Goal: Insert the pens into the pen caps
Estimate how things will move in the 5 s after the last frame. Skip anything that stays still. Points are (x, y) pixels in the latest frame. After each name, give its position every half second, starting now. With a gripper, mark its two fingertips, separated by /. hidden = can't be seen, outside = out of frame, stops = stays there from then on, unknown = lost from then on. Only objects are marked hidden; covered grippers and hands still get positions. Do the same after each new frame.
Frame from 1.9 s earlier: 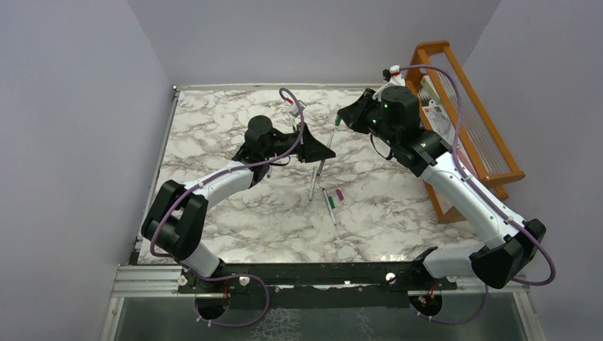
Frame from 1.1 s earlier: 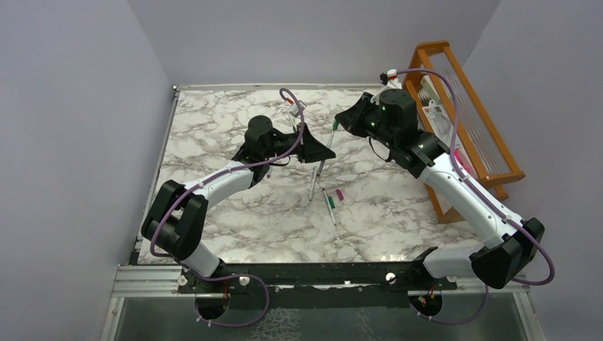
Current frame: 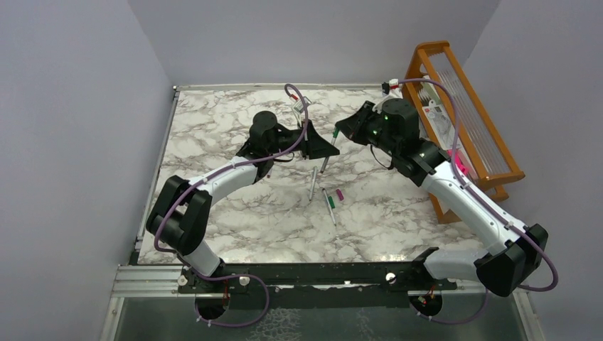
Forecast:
white pen: (329, 151) (330, 148) (330, 147) (332, 147) (336, 145) (338, 143) (327, 154) (288, 149) (276, 157) stops
robot's left gripper: (339, 150)/(339, 150) (339, 147)/(340, 148) (340, 146)/(340, 147) (341, 145)/(341, 146) (349, 141)/(349, 142) (353, 134)/(353, 135) (336, 155)/(336, 156) (293, 148)/(294, 148) (277, 157)/(278, 157) (275, 160)/(276, 160) (275, 162)/(276, 162)
robot's right gripper: (338, 124)/(340, 125) (339, 114)/(345, 116) (332, 115)/(342, 117) (332, 120)/(334, 120) (341, 117)/(344, 117) (347, 109)/(349, 110) (336, 121)/(351, 125) (338, 137)/(352, 141) (338, 143)/(350, 146) stops

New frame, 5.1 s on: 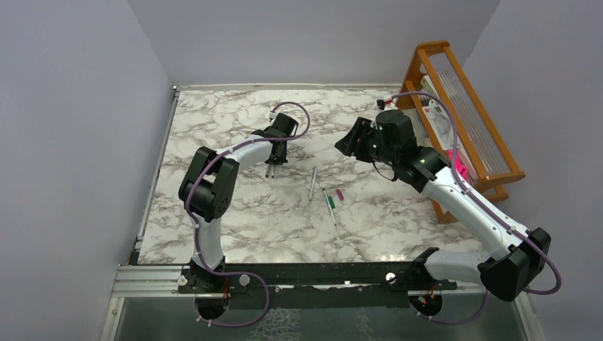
white pen: (330, 207) (330, 207) (330, 207) (330, 207) (330, 207) (330, 207) (330, 207) (330, 207) (330, 194) (327, 178) (324, 170)
robot's left gripper: (275, 162)/(276, 162) (275, 162)/(278, 162) (275, 162)/(278, 163) (279, 154)/(282, 155) (302, 152)/(303, 152) (313, 152)/(317, 152) (298, 157)/(302, 156) (299, 153)/(303, 153) (295, 150)/(303, 150) (313, 144)/(321, 142) (317, 152)/(322, 151)
robot's right gripper: (337, 144)/(349, 147) (337, 146)/(348, 149) (337, 148)/(348, 151) (333, 162)/(342, 163) (330, 187)/(337, 187) (327, 214)/(338, 213) (331, 218)/(340, 217) (335, 218)/(338, 217) (338, 209)/(339, 209) (332, 193)/(333, 192) (328, 185)/(330, 184)

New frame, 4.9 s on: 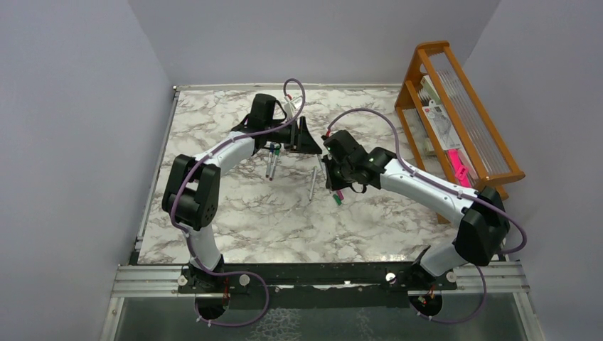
white pen: (324, 170) (323, 169) (323, 168) (322, 167) (328, 144) (333, 139) (334, 137) (335, 137) (335, 135) (337, 132) (339, 129)
robot's left gripper: (316, 152)/(322, 151) (319, 157)/(323, 157) (323, 162)/(324, 162) (325, 159)/(326, 159) (330, 142)/(330, 141) (338, 138)/(337, 136) (340, 135)/(339, 134) (341, 134)/(340, 133) (341, 133)/(340, 132) (344, 128)/(343, 127) (344, 128)/(343, 127)
robot's right gripper: (329, 185)/(330, 185) (326, 182)/(328, 181) (326, 182)/(328, 181) (324, 181)/(332, 178) (333, 157)/(349, 159) (353, 142)/(366, 146) (353, 137)/(367, 141) (351, 142)/(364, 146) (351, 140)/(360, 143) stops

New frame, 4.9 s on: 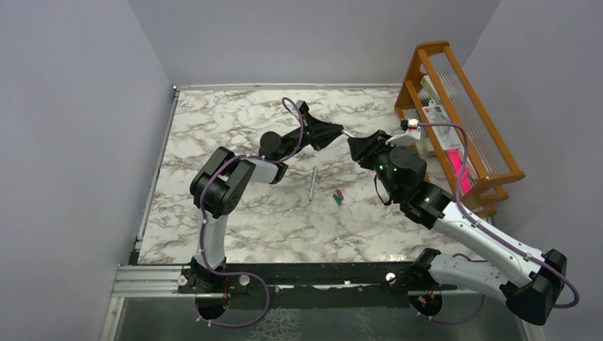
white pen: (339, 129) (340, 129) (340, 128) (348, 131) (335, 137) (314, 156) (318, 149) (316, 149) (312, 142) (309, 135) (304, 130)
robot's left gripper: (344, 128)/(343, 127) (344, 128)/(343, 127) (344, 127)/(343, 126) (338, 117)/(333, 109) (313, 112)/(309, 106) (312, 129)/(309, 125) (320, 145)/(316, 144) (325, 155)/(322, 155) (324, 154)/(324, 155) (313, 143)/(312, 143) (313, 130)/(313, 130)
robot's right gripper: (351, 137)/(359, 140) (355, 135)/(361, 137) (356, 133)/(357, 133) (358, 126)/(360, 127) (343, 135)/(344, 135) (320, 149)/(321, 149) (328, 141)/(328, 140) (325, 138)/(326, 138) (326, 140)/(328, 139) (345, 132)/(359, 129) (353, 181)/(357, 180)

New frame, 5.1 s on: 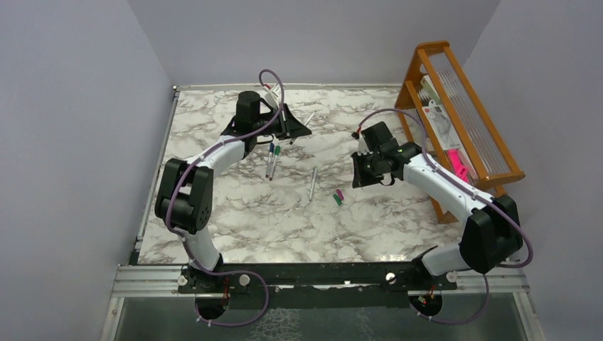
white pen: (302, 129) (298, 139) stops
robot's left gripper: (310, 132)/(311, 132) (305, 144)/(306, 144) (305, 145)/(306, 145) stops
robot's right gripper: (353, 186)/(355, 185) (343, 194)/(344, 194) (341, 199)/(342, 199) (340, 198)/(341, 198) (342, 196)/(343, 196) (345, 195)/(346, 195) (346, 197)/(347, 197) (341, 192)/(342, 192) (335, 203)/(336, 203) (340, 207)/(341, 206) (340, 199)/(341, 198)

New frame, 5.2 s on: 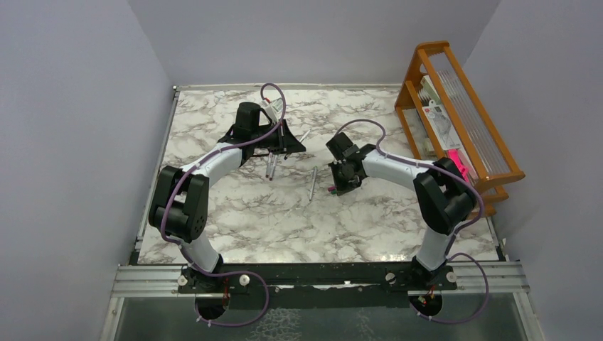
white pen: (298, 144) (298, 144) (297, 146) (297, 148) (297, 149) (297, 149) (298, 148) (311, 147) (320, 144) stops
green pen cap: (335, 192) (335, 186) (334, 186) (334, 186) (334, 186) (335, 185) hidden (337, 132) (344, 124) (353, 115) (347, 117)
robot's left gripper: (305, 149)/(306, 149) (305, 149)/(305, 149) (304, 150)/(305, 150) (304, 153)/(305, 153) (304, 153)/(305, 153) (304, 153)/(305, 153) (304, 152)/(305, 152) (322, 155)/(322, 155) (327, 146)/(328, 146) stops
robot's right gripper: (339, 193)/(340, 193) (341, 183)/(343, 183) (337, 177)/(347, 176) (335, 179)/(347, 178) (334, 185)/(344, 184) (334, 183)/(340, 183) (336, 182)/(338, 182) (332, 141)/(334, 142) (350, 119)/(351, 120) stops

